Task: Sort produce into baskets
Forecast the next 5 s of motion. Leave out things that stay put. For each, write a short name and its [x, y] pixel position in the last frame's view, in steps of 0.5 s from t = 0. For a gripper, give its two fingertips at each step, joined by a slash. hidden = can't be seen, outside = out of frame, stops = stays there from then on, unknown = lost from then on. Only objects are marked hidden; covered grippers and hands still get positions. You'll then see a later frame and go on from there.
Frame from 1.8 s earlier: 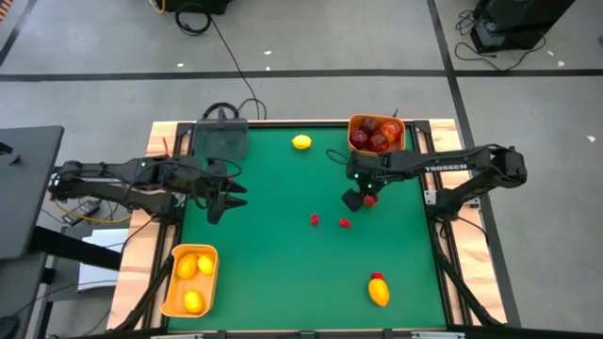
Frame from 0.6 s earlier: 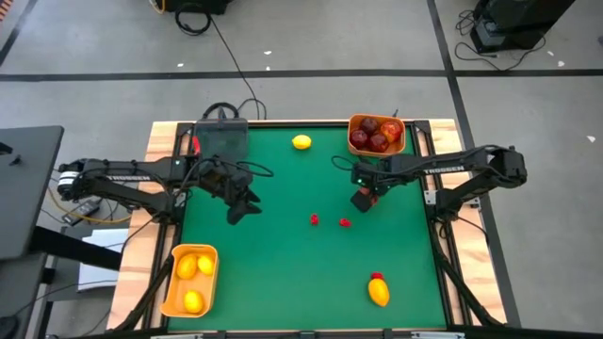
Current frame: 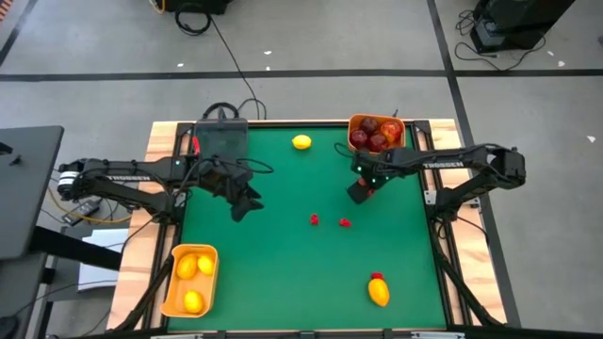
dark red apple: [366, 186] [370, 146] [374, 127] [376, 124] [379, 127] [379, 127] hidden hidden hidden hidden hidden
robot's left gripper: [261, 197]/[264, 207] [258, 183]/[262, 191] [240, 178]/[247, 184] [238, 176]/[248, 183] [234, 180]/[244, 189] [234, 180]/[244, 189] [231, 168]/[243, 174] [232, 163]/[246, 167] [257, 163]/[266, 167] [230, 163]/[239, 167] [224, 160]/[232, 164]
robot's right gripper: [356, 193]/[368, 184] [347, 149]/[360, 139] [368, 125]/[384, 117] [373, 128]/[389, 119] [360, 119]/[377, 110] [337, 116]/[350, 105] [315, 123]/[326, 111] [320, 142]/[331, 129] [317, 163]/[326, 148] [304, 155]/[311, 139] [298, 147]/[305, 132]

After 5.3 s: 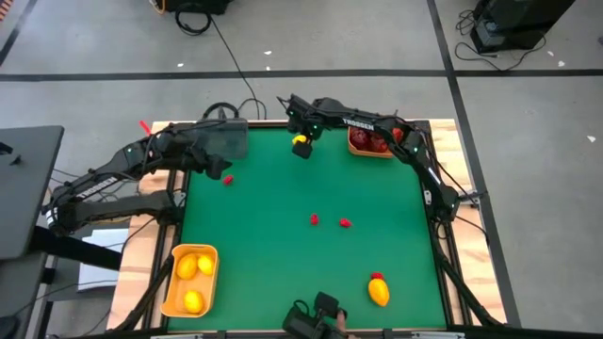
yellow lemon: [301, 142] [301, 142] [301, 142] [301, 142] [301, 138] [287, 139] [273, 140] [260, 144] [253, 160] stops
robot's left gripper: [224, 160]/[232, 164] [227, 153]/[235, 158] [235, 156]/[241, 162] [232, 151]/[240, 155] [233, 155]/[241, 160] [234, 156]/[242, 161] [233, 155]/[241, 158] [240, 149]/[249, 153] [252, 157]/[261, 163] [260, 159]/[265, 163] [260, 159]/[264, 163]
robot's right gripper: [300, 149]/[308, 135] [301, 151]/[309, 140] [298, 157]/[305, 143] [302, 155]/[310, 139] [298, 146]/[307, 133] [298, 146]/[308, 138] [288, 146]/[292, 142] [259, 155]/[263, 147] [256, 172]/[258, 163] stops

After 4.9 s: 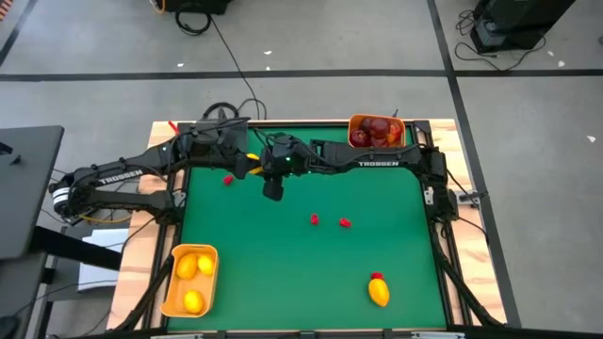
yellow lemon: [253, 163] [253, 163] [253, 163] [253, 163] [253, 163] [251, 160] [243, 173] [233, 196] [223, 219] [210, 241] [203, 263]
robot's left gripper: [260, 159]/[264, 163] [259, 159]/[264, 163] [259, 158]/[264, 162] [259, 158]/[264, 162] [260, 160]/[264, 164] [259, 159]/[264, 163] [247, 150]/[252, 155] [217, 183]/[221, 188] [229, 209]/[234, 216] [217, 240]/[220, 249] [205, 257]/[209, 267]
robot's right gripper: [254, 176]/[256, 167] [254, 176]/[256, 167] [254, 177]/[256, 167] [254, 177]/[256, 167] [254, 177]/[256, 167] [254, 175]/[257, 165] [261, 180]/[269, 164] [266, 174]/[276, 157] [268, 172]/[278, 155] stops

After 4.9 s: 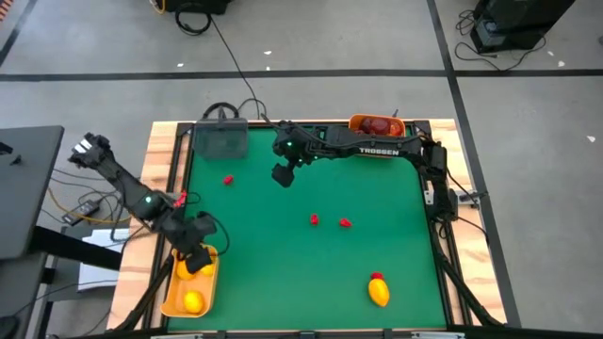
yellow lemon: [204, 260] [200, 274] [198, 281] stops
robot's left gripper: [209, 253]/[212, 263] [200, 263]/[206, 275] [197, 263]/[207, 277] [207, 221]/[219, 230] [218, 181]/[229, 187] [224, 175]/[235, 180] [223, 176]/[233, 180] [226, 181]/[231, 184] [225, 178]/[229, 180] [232, 150]/[236, 152] [222, 135]/[227, 136]
robot's right gripper: [272, 171]/[282, 154] [271, 176]/[280, 159] [272, 180]/[281, 163] [288, 182]/[296, 164] [292, 177]/[299, 159] [295, 176]/[302, 158] [300, 178]/[307, 160] [300, 180]/[306, 162] [299, 181]/[307, 162] [303, 187]/[312, 168] [322, 190]/[331, 170]

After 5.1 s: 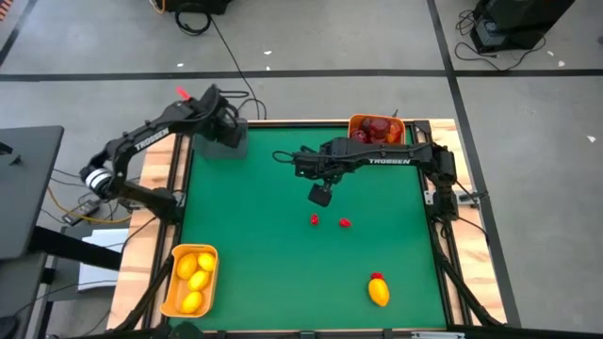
yellow-orange mango: [379, 292] [379, 292] [379, 292] [379, 292] [379, 292] [379, 292] [379, 292] [379, 292] [379, 292] [379, 292] [352, 268]
robot's left gripper: [222, 136]/[226, 137] [220, 128]/[225, 130] [222, 125]/[231, 130] [245, 139]/[251, 145] [257, 154]/[261, 162] [262, 163]/[264, 171] [259, 173]/[260, 182] [264, 190]/[265, 199] [264, 198]/[264, 207] [258, 206]/[259, 216] [263, 201]/[266, 209]
robot's right gripper: [322, 191]/[331, 171] [317, 197]/[329, 181] [317, 203]/[330, 187] [307, 213]/[317, 198] [326, 240]/[334, 222] [325, 259]/[333, 240] [346, 257]/[359, 241] [366, 287]/[388, 276] [366, 294]/[387, 283] [372, 298]/[386, 291] [320, 258]/[331, 251]

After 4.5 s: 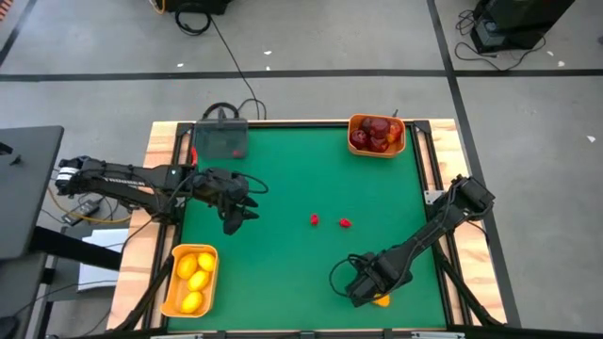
yellow-orange mango: [379, 292] [352, 268] [326, 244] [300, 220] [286, 218] [285, 218] [285, 216] [285, 216] [289, 210] [299, 197] [300, 194]
robot's left gripper: [258, 206]/[259, 216] [263, 201]/[266, 209] [276, 197]/[278, 207] [284, 202]/[284, 212] [290, 205]/[286, 217] [293, 207]/[287, 219] [293, 207]/[287, 219] [293, 205]/[288, 216] [294, 201]/[288, 214] [294, 191]/[288, 204] [294, 191]/[288, 204]
robot's right gripper: [372, 298]/[386, 291] [320, 258]/[331, 251] [298, 235]/[306, 224] [296, 231]/[302, 218] [282, 224]/[287, 211] [280, 223]/[284, 210] [281, 222]/[285, 207] [281, 221]/[285, 206] [284, 216]/[288, 201] [297, 200]/[302, 184] [295, 204]/[300, 188]

